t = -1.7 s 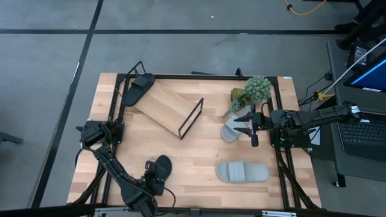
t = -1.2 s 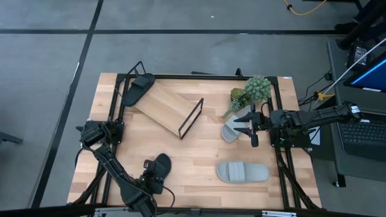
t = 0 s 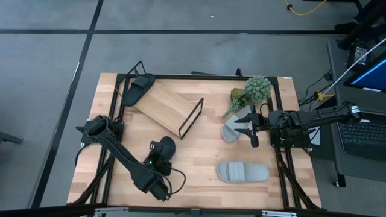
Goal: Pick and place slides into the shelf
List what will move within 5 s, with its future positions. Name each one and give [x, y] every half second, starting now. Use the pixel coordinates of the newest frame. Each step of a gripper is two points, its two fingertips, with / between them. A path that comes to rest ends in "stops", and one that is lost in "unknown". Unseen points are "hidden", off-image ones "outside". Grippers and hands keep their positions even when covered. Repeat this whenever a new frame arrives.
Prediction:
black slide sandal: [160, 156] [158, 140] [156, 125] [155, 110] [162, 106] [157, 105] [156, 102] [155, 100] [154, 99] stops
robot's left gripper: [159, 153]/[159, 153] [157, 140]/[157, 140] [154, 121]/[154, 121] [156, 106]/[156, 106] [162, 100]/[162, 100] [159, 100]/[159, 100] [158, 95]/[158, 95] [156, 93]/[156, 93] [154, 92]/[154, 92] [152, 91]/[152, 91] [150, 91]/[150, 91]

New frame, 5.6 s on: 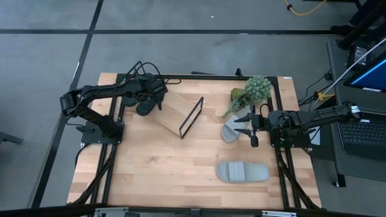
robot's left gripper: [150, 91]/[150, 91] [150, 90]/[149, 92] [149, 87]/[149, 92] [151, 89]/[150, 94] [146, 93]/[146, 97] [148, 94]/[148, 99] [155, 98]/[155, 100] [162, 104]/[162, 104] [161, 107]/[161, 107] [159, 107]/[159, 107] [155, 104]/[155, 104]

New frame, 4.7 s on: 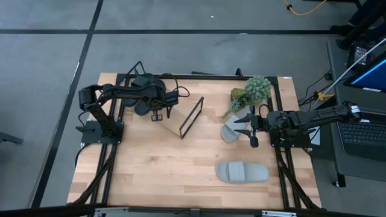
robot's left gripper: [157, 105]/[157, 105] [155, 104]/[155, 104] [155, 104]/[155, 104] [155, 103]/[155, 103] [155, 106]/[155, 106] [157, 104]/[157, 104] [157, 100]/[157, 100] [157, 100]/[157, 100] [157, 100]/[157, 100] [158, 99]/[158, 99] [164, 93]/[164, 93]

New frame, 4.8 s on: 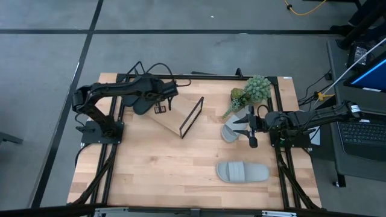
robot's left gripper: [160, 95]/[160, 95] [167, 95]/[167, 95] [172, 114]/[172, 114] [169, 127]/[169, 127] [166, 143]/[166, 143] stops
robot's right gripper: [234, 131]/[233, 123] [233, 131]/[233, 124] [233, 131]/[233, 123] [233, 130]/[233, 123] [235, 129]/[235, 122] [239, 128]/[241, 122] [240, 123]/[243, 119] [236, 124]/[239, 120] [235, 127]/[237, 123] [235, 124]/[235, 124] [232, 125]/[232, 125]

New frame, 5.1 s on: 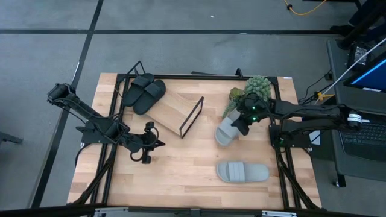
light gray slide sandal: [232, 125] [229, 121] [220, 107] [211, 93] [189, 89] [174, 95] [173, 101] [173, 100] [172, 102] [170, 106] [170, 107]
robot's left gripper: [165, 145]/[165, 145] [166, 145]/[166, 145] [166, 138]/[166, 138] [160, 124]/[160, 124] [157, 120]/[157, 120] stops
robot's right gripper: [232, 125]/[232, 125] [229, 124]/[229, 124] [228, 118]/[228, 117] [211, 100]/[211, 100] [185, 93]/[185, 93] [174, 100]/[174, 100] [172, 105]/[172, 105] [172, 102]/[172, 102] [171, 106]/[171, 106] stops

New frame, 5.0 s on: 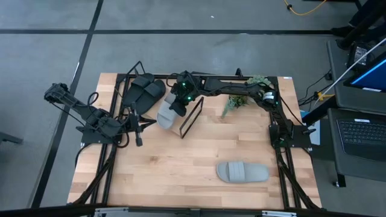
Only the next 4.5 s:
light gray slide sandal: [170, 107] [167, 115] stops
robot's left gripper: [157, 121]/[157, 121] [157, 121]/[157, 121] [157, 123]/[157, 123] [157, 123]/[157, 123] [157, 123]/[157, 123] [157, 124]/[157, 124] [157, 124]/[157, 124] [158, 126]/[158, 126] [165, 129]/[165, 129] [164, 139]/[164, 139]
robot's right gripper: [170, 108]/[171, 108] [169, 110]/[169, 107] [167, 104]/[167, 102] [171, 97]/[171, 97] [164, 104]/[164, 104] [180, 101]/[180, 101] [210, 110]/[210, 110] [223, 122]/[223, 121] stops

